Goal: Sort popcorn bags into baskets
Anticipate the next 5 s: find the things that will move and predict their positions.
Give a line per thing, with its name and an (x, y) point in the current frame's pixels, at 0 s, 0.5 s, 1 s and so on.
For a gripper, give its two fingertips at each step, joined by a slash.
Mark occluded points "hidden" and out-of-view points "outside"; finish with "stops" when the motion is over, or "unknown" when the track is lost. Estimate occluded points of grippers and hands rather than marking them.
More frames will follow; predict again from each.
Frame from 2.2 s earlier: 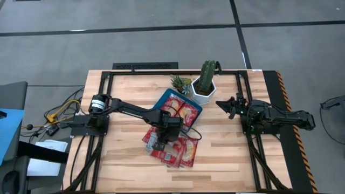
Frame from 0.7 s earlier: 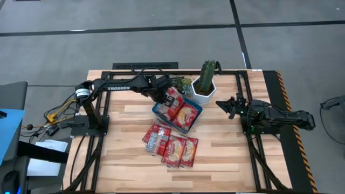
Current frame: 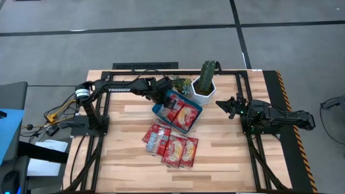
red popcorn bag with white label: (158, 140) (158, 140) (158, 140) (158, 140) (163, 145) (168, 148) (168, 146) (168, 133) (167, 110) (165, 103) (169, 105)
red popcorn bag: (156, 134) (156, 134) (156, 134) (157, 134) (162, 138) (167, 142) stops
red popcorn bag: (174, 151) (174, 151) (174, 151) (174, 151) (179, 155) (184, 160) stops
red popcorn bag: (187, 151) (187, 151) (187, 151) (187, 151) (191, 154) (195, 156) stops
robot's left gripper: (166, 103)/(171, 105) (152, 111)/(158, 115) (150, 128)/(156, 132) (152, 131)/(158, 134) (156, 135)/(162, 138) (163, 143)/(163, 143) (166, 139)/(166, 139) (165, 127)/(165, 127) (162, 103)/(162, 103) (165, 95)/(165, 95) (171, 96)/(171, 96)

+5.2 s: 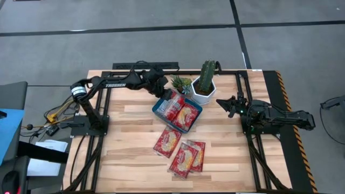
red popcorn bag: (167, 142) (167, 142) (167, 142) (167, 142) (168, 143) (167, 148) (168, 138) (171, 120) (177, 109) (182, 114) (185, 115)
robot's left gripper: (171, 97)/(171, 98) (169, 97)/(173, 98) (158, 114)/(162, 118) (159, 127)/(164, 133) (161, 135)/(167, 140) (164, 140)/(164, 141) (164, 141)/(164, 141) (167, 115)/(167, 115) (176, 101)/(176, 101) (181, 107)/(181, 107) (180, 104)/(185, 107)

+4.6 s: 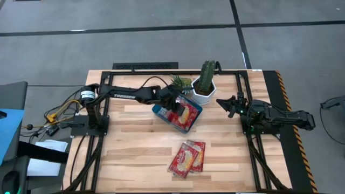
red popcorn bag: (183, 161) (183, 161) (183, 161) (183, 161) (183, 161) (183, 161) (185, 162) (182, 160) (179, 144) (175, 125) (171, 106)
robot's left gripper: (180, 107)/(182, 108) (181, 104)/(185, 107) (172, 130)/(174, 134) (162, 145)/(166, 150) (169, 151)/(174, 158) (177, 153)/(183, 159) (178, 155)/(180, 157) (182, 155)/(182, 155) (175, 116)/(175, 116) (168, 94)/(168, 94) (170, 97)/(172, 99)
robot's right gripper: (217, 101)/(217, 100) (217, 101)/(217, 100) (216, 102)/(216, 101) (215, 110)/(215, 110) (214, 114)/(214, 113) stops

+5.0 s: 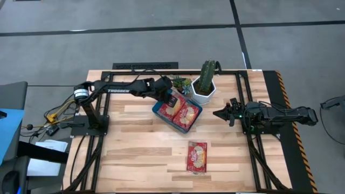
red popcorn bag: (197, 157) (197, 157) (197, 157) (197, 157) (197, 157) (193, 156) (190, 157) (188, 158) (187, 158) (182, 158) (182, 154)
robot's left gripper: (170, 97)/(172, 99) (171, 105)/(176, 110) (167, 121)/(171, 130) (165, 146)/(171, 152) (166, 144)/(172, 146) (169, 146)/(174, 148) (173, 150)/(178, 152) (173, 150)/(178, 152) (173, 150)/(178, 152) (173, 150)/(178, 152) (178, 153)/(178, 153)
robot's right gripper: (213, 113)/(213, 113) (214, 114)/(213, 114) (216, 119)/(216, 117) (215, 146)/(215, 145) (208, 153)/(209, 152) (202, 151)/(203, 149) (193, 150)/(194, 149) (196, 156)/(196, 154) (197, 160)/(198, 159) (191, 157)/(191, 156) (194, 154)/(195, 152)

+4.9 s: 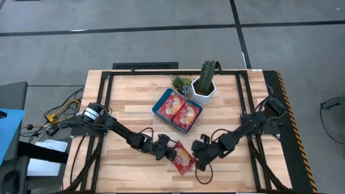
red popcorn bag: (182, 158) (182, 139) (183, 119) (185, 114) stops
robot's left gripper: (177, 151)/(177, 152) (182, 158)/(183, 159) (186, 123)/(186, 124) (186, 106)/(186, 106) (186, 111)/(185, 113) (190, 100)/(189, 108) (169, 74)/(168, 84) (149, 85)/(149, 94) (139, 99)/(139, 106) (138, 104)/(139, 110) (138, 108)/(140, 113)
robot's right gripper: (192, 156)/(193, 154) (203, 136)/(204, 134) (211, 125)/(212, 124) (212, 124)/(212, 122) (212, 121)/(213, 119) (213, 116)/(213, 114) (225, 103)/(226, 101) (237, 93)/(237, 92) (220, 112)/(220, 110) (217, 115)/(217, 113) (217, 115)/(217, 113)

